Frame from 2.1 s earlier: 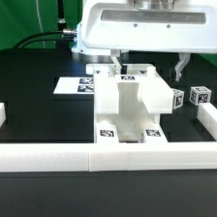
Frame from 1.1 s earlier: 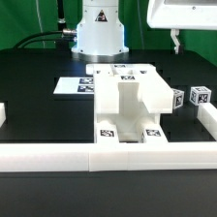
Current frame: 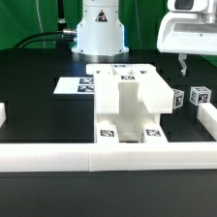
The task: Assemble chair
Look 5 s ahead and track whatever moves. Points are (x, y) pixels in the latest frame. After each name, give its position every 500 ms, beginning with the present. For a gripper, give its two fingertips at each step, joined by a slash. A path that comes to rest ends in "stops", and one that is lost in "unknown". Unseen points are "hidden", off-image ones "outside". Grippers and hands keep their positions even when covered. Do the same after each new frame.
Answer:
white cube nut with markers: (200, 96) (200, 96) (200, 96) (200, 96) (200, 96) (204, 79) (203, 48) (187, 43) (176, 44) (165, 46) (159, 51)
gripper: (190, 76)/outside (191, 83)/outside (191, 89)/outside (186, 95)/outside (192, 97)/(206, 98) (195, 81)/(209, 82) (197, 53)/(213, 53) (173, 44)/(191, 44) (169, 43)/(187, 43) (151, 46)/(170, 46) (144, 56)/(162, 56)

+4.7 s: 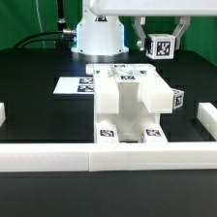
white cube nut with markers: (161, 46) (157, 53) (154, 59) (152, 63) (152, 63) (150, 63) stops
gripper: (147, 50)/(166, 50) (143, 59)/(161, 59) (142, 60)/(160, 60) (139, 65)/(157, 65) (139, 65)/(157, 65) (138, 65)/(157, 65) (142, 65)/(159, 67) (146, 65)/(158, 68) (139, 63)/(170, 68) (130, 64)/(173, 66) (128, 66)/(170, 65)

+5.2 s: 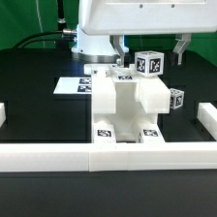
white cube nut with markers: (149, 63) (151, 64) (146, 64) (144, 64) (143, 64) (144, 65) (144, 65) (144, 65) (144, 65) (143, 65) (141, 65)
white chair assembly: (126, 103) (127, 103) (122, 103) (121, 103) (121, 103) (122, 103) (122, 103) (122, 103) (122, 103) (120, 103) (119, 103)
gripper: (128, 66)/(169, 64) (141, 66)/(158, 65) (136, 67)/(154, 67) (135, 68)/(153, 70) (137, 68)/(151, 70) (138, 69)/(152, 72) (132, 68)/(163, 73) (128, 65)/(170, 67) (125, 66)/(169, 65) (129, 66)/(161, 66) (134, 67)/(152, 66)

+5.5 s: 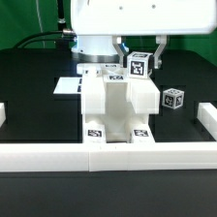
gripper: (130, 67)/(149, 68) (131, 67)/(147, 68) (134, 67)/(142, 68) (132, 66)/(152, 69) (125, 67)/(161, 69) (118, 67)/(162, 68) (115, 68)/(159, 68) (126, 69)/(148, 68) (128, 69)/(145, 70) (131, 69)/(142, 70) (132, 68)/(141, 72)

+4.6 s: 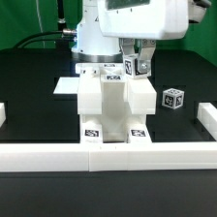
white cube nut with markers: (137, 66) (137, 66) (138, 66) (138, 66) (138, 66) (133, 67) (129, 67) stops
white chair assembly: (115, 103) (114, 103) (114, 103) (114, 103) (114, 103) (110, 103) (106, 103) stops
gripper: (132, 69)/(141, 70) (131, 68)/(142, 72) (123, 68)/(152, 72) (116, 68)/(157, 70) (111, 68)/(155, 68) (123, 69)/(142, 69) (120, 70)/(138, 70) (120, 69)/(134, 71) (122, 69)/(132, 71) (113, 67)/(147, 71) (106, 67)/(149, 68)

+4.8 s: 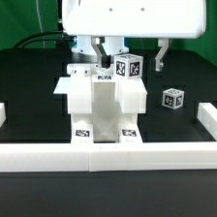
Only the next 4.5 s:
white cube nut with markers: (129, 66) (129, 66) (129, 66) (128, 66) (120, 67) (118, 67) (119, 67) (119, 66) (119, 64) (115, 66)
white chair assembly: (105, 103) (105, 103) (106, 103) (104, 103) (95, 102) (94, 102) (94, 102) (94, 102) (94, 102) (90, 102)
gripper: (109, 67)/(150, 70) (102, 67)/(145, 66) (108, 69)/(148, 67) (118, 69)/(135, 68) (110, 69)/(129, 69) (111, 73)/(126, 75) (114, 73)/(124, 76) (113, 71)/(130, 76) (102, 70)/(138, 74) (86, 75)/(130, 76)

